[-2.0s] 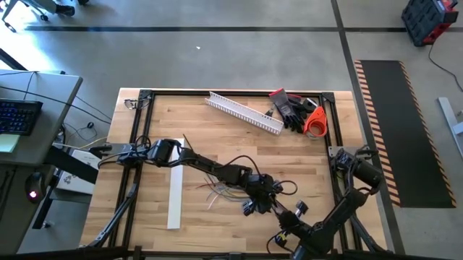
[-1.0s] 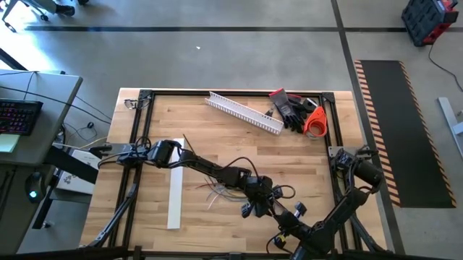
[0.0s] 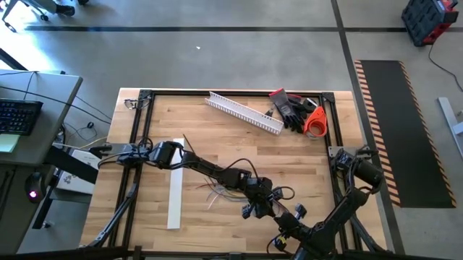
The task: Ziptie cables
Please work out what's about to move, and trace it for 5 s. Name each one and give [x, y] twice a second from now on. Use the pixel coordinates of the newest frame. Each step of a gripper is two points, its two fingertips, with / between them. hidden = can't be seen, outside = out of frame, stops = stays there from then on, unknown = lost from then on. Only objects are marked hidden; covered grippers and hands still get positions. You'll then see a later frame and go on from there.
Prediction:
black zip tie: [276, 208] [278, 207] [279, 203] [277, 199] [283, 196] [273, 188] [273, 188] [276, 189] [276, 190] [273, 192] [271, 193]
black zip tie: [200, 162] [200, 162] [200, 162] [200, 162] [201, 164] [198, 175] [196, 179] stops
robot's left gripper: [275, 215]/[275, 215] [275, 209]/[275, 209] [272, 204]/[272, 204] [259, 185]/[259, 185] [241, 185]/[241, 185] [232, 205]/[232, 205] [241, 204]/[241, 204] [257, 206]/[255, 207] [272, 203]/[267, 209] [274, 198]/[268, 204] [274, 196]/[270, 201]
robot's right gripper: [274, 218]/[274, 218] [276, 221]/[278, 217] [287, 213]/[292, 206] [289, 212]/[292, 205] [292, 202]/[293, 197] [279, 183]/[280, 179] [287, 182]/[288, 178] [290, 214]/[293, 208] [279, 205]/[282, 200] [278, 198]/[278, 198] [274, 198]/[274, 198]

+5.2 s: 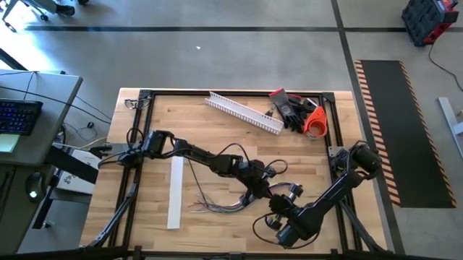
black zip tie: [271, 194] [272, 197] [271, 198] [271, 197] [271, 196] [270, 201] stops
robot's left gripper: [273, 197]/[272, 197] [271, 196]/[271, 196] [270, 198]/[270, 198] [270, 197]/[269, 198] [275, 201]/[271, 205] [275, 205]/[274, 206] [272, 207]/[271, 207] [270, 205]/[270, 205] stops
robot's right gripper: [273, 198]/[273, 198] [277, 207]/[281, 199] [271, 203]/[274, 197] [274, 202]/[274, 202] [276, 202]/[276, 202] [275, 203]/[275, 203] [279, 209]/[279, 209] [278, 215]/[279, 212] [272, 209]/[273, 205] [270, 206]/[270, 206] [280, 209]/[280, 209]

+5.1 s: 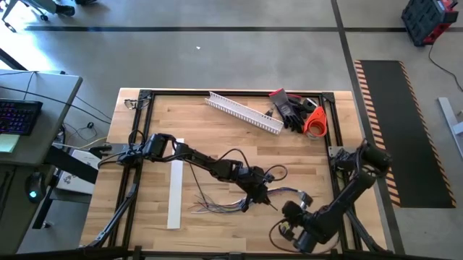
robot's right gripper: [283, 211]/[283, 211] [272, 217]/[273, 215] [272, 207]/[275, 200] [272, 206]/[275, 200] [271, 202]/[271, 201] [274, 205]/[276, 200] [272, 203]/[272, 202] [287, 216]/[287, 216] [291, 228]/[291, 227] [268, 209]/[272, 202] [270, 207]/[272, 203]

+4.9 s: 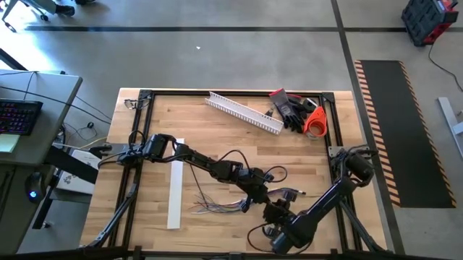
robot's left gripper: [270, 202]/[270, 202] [269, 203]/[269, 203] [269, 203]/[269, 203] [269, 202]/[269, 202] [269, 202]/[269, 202] [269, 202]/[269, 202] [269, 202]/[268, 202] [268, 202]/[268, 202] [269, 195]/[267, 197] [263, 188]/[259, 195] [238, 192]/[237, 195]
robot's right gripper: [270, 207]/[272, 203] [273, 205]/[273, 205] [296, 223]/[296, 223] [307, 230]/[307, 230] [289, 227]/[293, 220] [269, 208]/[272, 203] [272, 206]/[272, 206] [288, 221]/[288, 221] [295, 213]/[296, 212] [297, 216]/[305, 209] [266, 221]/[271, 211]

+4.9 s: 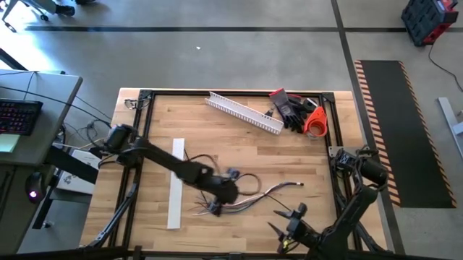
robot's left gripper: [238, 192]/[237, 196] [252, 190]/[250, 193] [265, 195]/[262, 200] [266, 195]/[263, 200] [267, 195]/[264, 199] [264, 197]/[261, 201] [263, 199]/[262, 199] [263, 200]/[263, 200] [263, 200]/[263, 200] [263, 200]/[260, 204] [265, 197]/[262, 201]
robot's right gripper: [268, 221]/[273, 211] [273, 203]/[279, 195] [270, 200]/[272, 197] [270, 199]/[270, 199] [267, 202]/[267, 202] [267, 203]/[267, 203] [267, 203]/[267, 203] [265, 205]/[268, 200] [266, 203]/[267, 201] stops

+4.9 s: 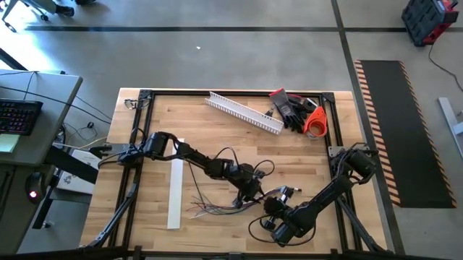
robot's left gripper: [265, 196]/[261, 202] [263, 199]/[263, 199] [263, 202]/[263, 202] [263, 202]/[263, 202] [262, 201]/[262, 201] [262, 201]/[262, 201] [267, 192]/[264, 197] [235, 183]/[234, 187] [197, 185]/[195, 189] [198, 183]/[195, 186] [202, 164]/[202, 165]
robot's right gripper: [265, 201]/[265, 201] [265, 201]/[265, 201] [263, 204]/[265, 200] [264, 204]/[264, 203] [272, 211]/[272, 211] [274, 209]/[275, 208] [275, 209]/[280, 200] [260, 213]/[265, 204] [248, 209]/[253, 200] stops

